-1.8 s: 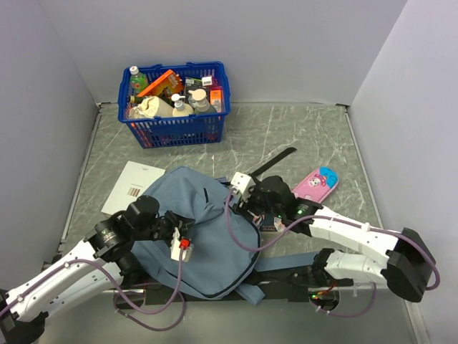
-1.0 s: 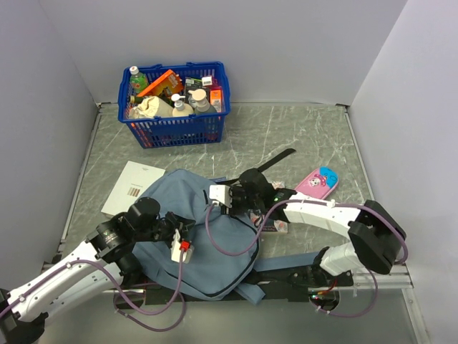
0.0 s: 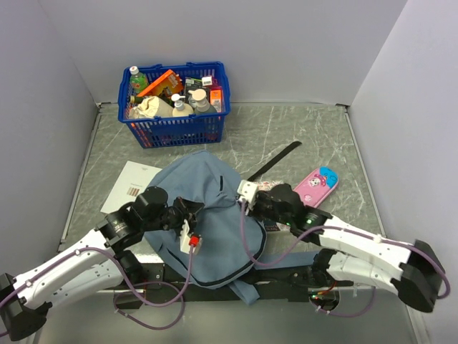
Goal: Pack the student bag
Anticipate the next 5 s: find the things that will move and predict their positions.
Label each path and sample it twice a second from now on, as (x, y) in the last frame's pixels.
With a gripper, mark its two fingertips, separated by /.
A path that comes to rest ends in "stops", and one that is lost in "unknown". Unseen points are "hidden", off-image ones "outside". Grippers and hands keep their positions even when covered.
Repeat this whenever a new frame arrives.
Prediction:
blue fabric backpack: (205, 218) (195, 218) (191, 220) (196, 224) (200, 229) (201, 234) (199, 238) (198, 243) stops
white book: (132, 189) (126, 184) (123, 181) stops
robot's left gripper: (203, 206)/(203, 206) (196, 206)/(196, 206) (190, 203)/(190, 203) (195, 201)/(195, 201) (197, 210)/(197, 210) (199, 221)/(199, 221) (197, 229)/(197, 229) (210, 201)/(207, 221) (227, 205)/(223, 223) (220, 216)/(219, 221) (214, 192)/(216, 218)
robot's right gripper: (239, 204)/(239, 204) (237, 218)/(237, 218) (240, 233)/(240, 233) (242, 255)/(242, 255) (259, 212)/(259, 212) (244, 218)/(244, 218) (236, 207)/(236, 207) (236, 219)/(236, 219) stops

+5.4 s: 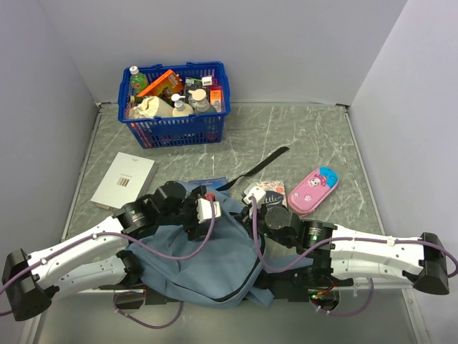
robot's left gripper: (209, 204)/(213, 229) (213, 220)/(213, 220) (219, 218)/(219, 218) (211, 228)/(211, 228) stops
robot's right gripper: (234, 217)/(234, 217) (235, 220)/(235, 220) (235, 212)/(235, 212) (238, 211)/(243, 206) (233, 235)/(235, 227) (236, 239)/(237, 232) (233, 239)/(233, 237) (233, 235)/(233, 235) (233, 239)/(234, 228) (229, 236)/(230, 235) (234, 224)/(234, 224)

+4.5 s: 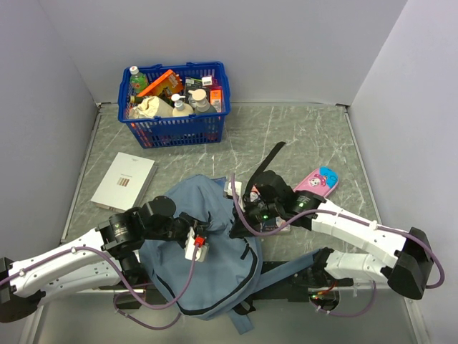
blue fabric backpack: (202, 245) (201, 247) (201, 248) (199, 237) (191, 226) (195, 223) (203, 242) (205, 250) (205, 253) (205, 247) (205, 247)
robot's right gripper: (229, 235)/(229, 235) (234, 223)/(234, 223) (230, 222)/(230, 222) (235, 223)/(235, 223) (220, 203)/(220, 203) (220, 200)/(220, 200) (211, 202)/(211, 202) (223, 203)/(231, 184) (238, 233)/(237, 214) (241, 253)/(238, 237) (234, 254)/(232, 239)

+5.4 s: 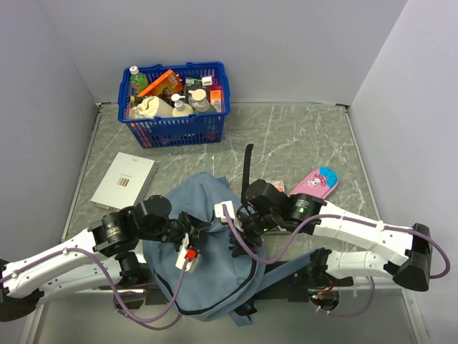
blue fabric backpack: (204, 246) (203, 244) (207, 232) (205, 201) (204, 213) (203, 224) (203, 225) (203, 217) (205, 208) (204, 200) (203, 200)
robot's left gripper: (210, 227)/(210, 227) (210, 225)/(210, 225) (213, 207)/(213, 207) (204, 175)/(204, 175) (206, 166)/(214, 189) (248, 171)/(243, 199) (252, 191)/(247, 199) (249, 181)/(249, 181) (244, 160)/(244, 160) (241, 160)/(241, 160) (238, 150)/(246, 158)
robot's right gripper: (232, 256)/(230, 244) (233, 240)/(233, 240) (244, 213)/(244, 213) (259, 194)/(259, 194) (259, 203)/(259, 203) (253, 204)/(253, 204) (249, 206)/(249, 206) (252, 203)/(252, 203) (250, 207)/(250, 207) (222, 228)/(222, 228) (229, 220)/(229, 220)

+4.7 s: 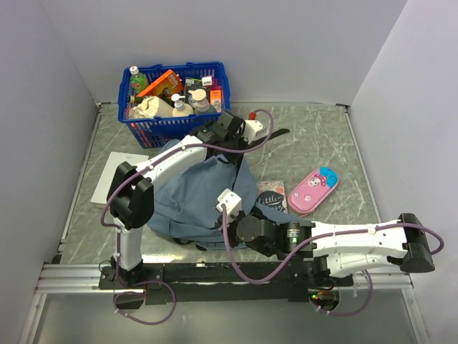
blue fabric backpack: (203, 197) (204, 202) (204, 203) (204, 203) (205, 203) (209, 204) (214, 201) (217, 195) stops
robot's left gripper: (241, 158)/(241, 158) (233, 139)/(249, 155) (249, 165)/(257, 181) (243, 189)/(255, 206) (253, 192)/(265, 207) (260, 205)/(260, 205) (265, 197)/(265, 197) (260, 198)/(260, 198) (258, 173)/(268, 182) (251, 189)/(260, 200) (254, 198)/(263, 207)
robot's right gripper: (215, 226)/(215, 226) (243, 224)/(243, 224) (250, 229)/(250, 229) (253, 231)/(253, 231) (250, 232)/(250, 232) (246, 232)/(246, 232) (228, 237)/(228, 237) (209, 240)/(209, 240) (200, 245)/(211, 229) (262, 225)/(278, 222) (275, 214)/(291, 215)

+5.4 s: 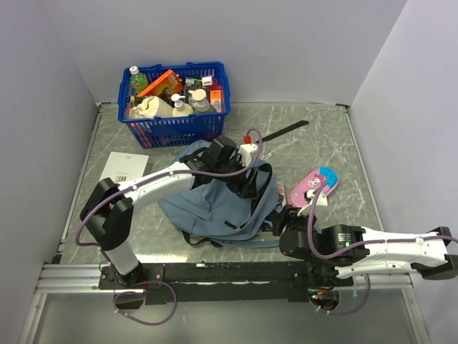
blue fabric backpack: (218, 193) (220, 193) (220, 193) (217, 195) (215, 197) (212, 199) (210, 200) (208, 200) (204, 200) (199, 202) (198, 203)
robot's left gripper: (249, 189)/(258, 197) (258, 194)/(266, 203) (255, 197)/(256, 199) (249, 189)/(249, 189) (241, 188)/(241, 188) (234, 181)/(234, 181) (220, 168)/(220, 168) (210, 153)/(210, 153) (196, 150)/(196, 150) (197, 152)/(206, 165) (163, 122)/(188, 142)
robot's right gripper: (272, 216)/(288, 217) (272, 217)/(287, 218) (273, 218)/(287, 219) (265, 216)/(281, 218) (244, 200)/(259, 201) (249, 224)/(250, 224) (244, 237)/(244, 237) (246, 239)/(246, 239) (233, 226)/(250, 225) (215, 227)/(237, 215) (206, 222)/(230, 206)

